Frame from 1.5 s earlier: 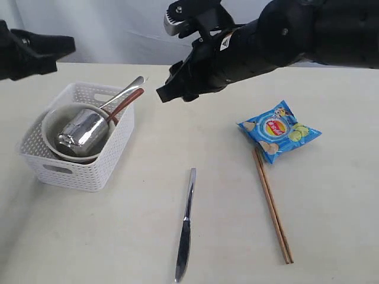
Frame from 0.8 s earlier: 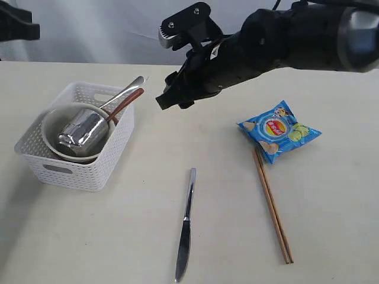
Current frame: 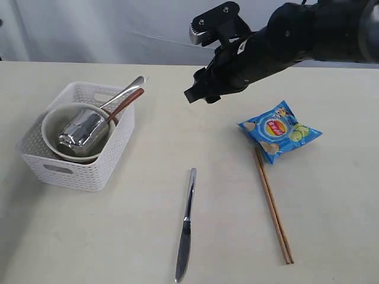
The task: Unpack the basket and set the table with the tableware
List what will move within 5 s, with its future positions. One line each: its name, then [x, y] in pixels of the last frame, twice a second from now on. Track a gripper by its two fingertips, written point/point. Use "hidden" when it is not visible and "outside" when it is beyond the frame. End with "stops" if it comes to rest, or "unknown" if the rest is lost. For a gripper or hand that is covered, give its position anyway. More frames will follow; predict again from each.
metal fork: [112, 100] [112, 100] [112, 100] [112, 100] [112, 100] [110, 100] [98, 84] [97, 75] [101, 68] [107, 63] [153, 138]
robot's left gripper: outside [113, 45]/[115, 47] [104, 72]/[121, 87] [104, 85]/[120, 100] [106, 98]/[121, 113] [113, 106]/[114, 107] [110, 86]/[112, 87] [113, 66]/[114, 67] [104, 32]/[106, 33] [120, 53]/[123, 54] [145, 131]/[148, 132]
robot's right gripper: [195, 93]/[219, 79] [196, 96]/[220, 82] [196, 96]/[220, 82] [196, 96]/[220, 82] [196, 95]/[220, 82] [195, 95]/[220, 81] [195, 93]/[219, 79] [195, 93]/[219, 79] [204, 88]/[229, 75] [264, 74]/[270, 72] [272, 75]/[272, 75]

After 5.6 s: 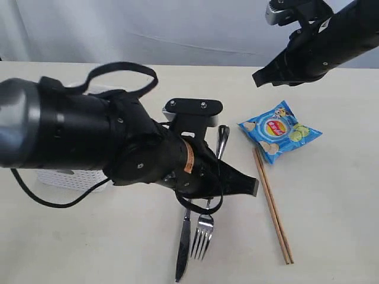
metal fork: [210, 201] [218, 202] [208, 204] [196, 189] [203, 162] [202, 161] [189, 166] [178, 177] [175, 195] [171, 214] [171, 218]
metal table knife: [186, 228] [186, 228] [186, 228] [173, 224] [170, 223] [169, 223] [160, 221] [152, 219] [149, 220] stops
robot's left gripper: [219, 186]/[222, 186] [228, 189]/[230, 190] [219, 191]/[222, 191] [210, 170]/[212, 171] [211, 146]/[213, 147] [212, 153]/[214, 154] [196, 155]/[199, 155] [189, 154]/[191, 154] [183, 181]/[185, 182] [185, 206]/[188, 207] [183, 206]/[192, 208]

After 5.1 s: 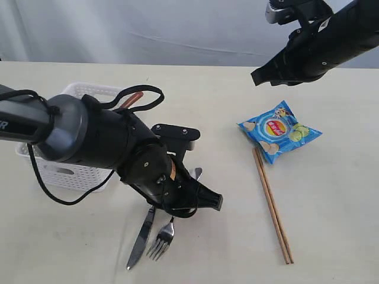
robot's left gripper: [180, 205]/[195, 209] [188, 180]/[205, 186] [132, 95]/[151, 104] [89, 74]/[109, 83] [122, 86]/[142, 101] [118, 92]/[138, 104] [120, 99]/[139, 111] [127, 108]/[134, 112] [127, 108]/[133, 112] [118, 104]/[133, 114] [102, 92]/[119, 103]

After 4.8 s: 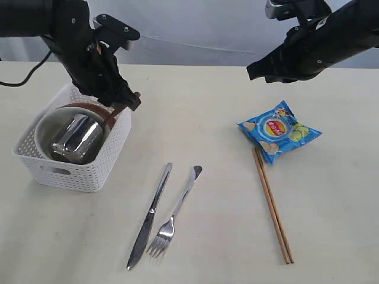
brown wooden spoon: [107, 121] [107, 121] [107, 121] [107, 121] [106, 116] [106, 114] [104, 97] [102, 86] [102, 68] [115, 89] [192, 158]
shiny steel cup: [78, 139] [78, 139] [78, 139] [78, 139] [82, 132] [81, 132] [82, 137] [83, 137] [83, 136] [83, 136] hidden
robot's left gripper: [108, 98]/[124, 109] [100, 101]/[116, 112] [103, 105]/[118, 117] [104, 106]/[119, 117] [110, 116]/[120, 125] [114, 119]/[117, 121] [111, 92]/[114, 94] [113, 75]/[116, 78] [109, 55]/[113, 57] [121, 76]/[125, 78] [207, 146]/[211, 149]
robot's right gripper: [267, 77]/[267, 77] [267, 77]/[267, 77] [267, 77]/[267, 77] [267, 77]/[267, 77] [267, 77]/[267, 77] [266, 77]/[266, 77] [266, 77]/[266, 77] [266, 77]/[266, 77] [267, 74]/[267, 74] [306, 73]/[306, 73] [347, 84]/[347, 84]

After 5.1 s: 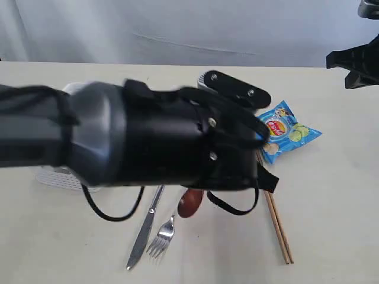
brown wooden spoon: [203, 168] [245, 189] [249, 199] [259, 206] [258, 199] [252, 204] stops
robot's left gripper: [213, 158]/[218, 160] [252, 178]/[257, 180] [253, 190]/[258, 191] [265, 195]/[270, 196] [256, 190]/[260, 191] [247, 186]/[265, 187] [243, 170]/[261, 176] [218, 112]/[218, 113] [127, 92]/[128, 92] [48, 61]/[48, 61] [50, 91]/[50, 91]
robot's right gripper: [346, 84]/[346, 84] [345, 86]/[345, 86] [345, 87]/[345, 87] [345, 90]/[345, 90] [345, 91]/[345, 91] [344, 92]/[344, 92] [344, 92]/[344, 92] [343, 92]/[343, 92] [329, 91]/[329, 91] [269, 90]/[269, 90] [228, 87]/[228, 87]

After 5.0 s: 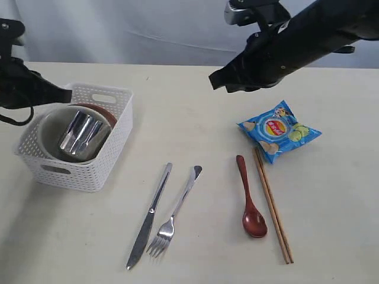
shiny steel cup: [83, 136] [83, 136] [83, 136] [83, 136] [83, 136] [83, 134] [90, 124] [95, 128] [97, 117] [122, 96] [158, 103]
robot's left gripper: [50, 91]/[50, 91] outside outside stops
robot's right gripper: [228, 87]/[228, 87] [147, 96]/[147, 96] [73, 124]/[93, 103] [68, 129]/[89, 109] [70, 143]/[90, 123] [64, 153]/[81, 135] [61, 143]/[76, 130] [70, 143]/[78, 137] [63, 132]/[66, 131] [108, 94]/[111, 92] [142, 119]/[145, 117]

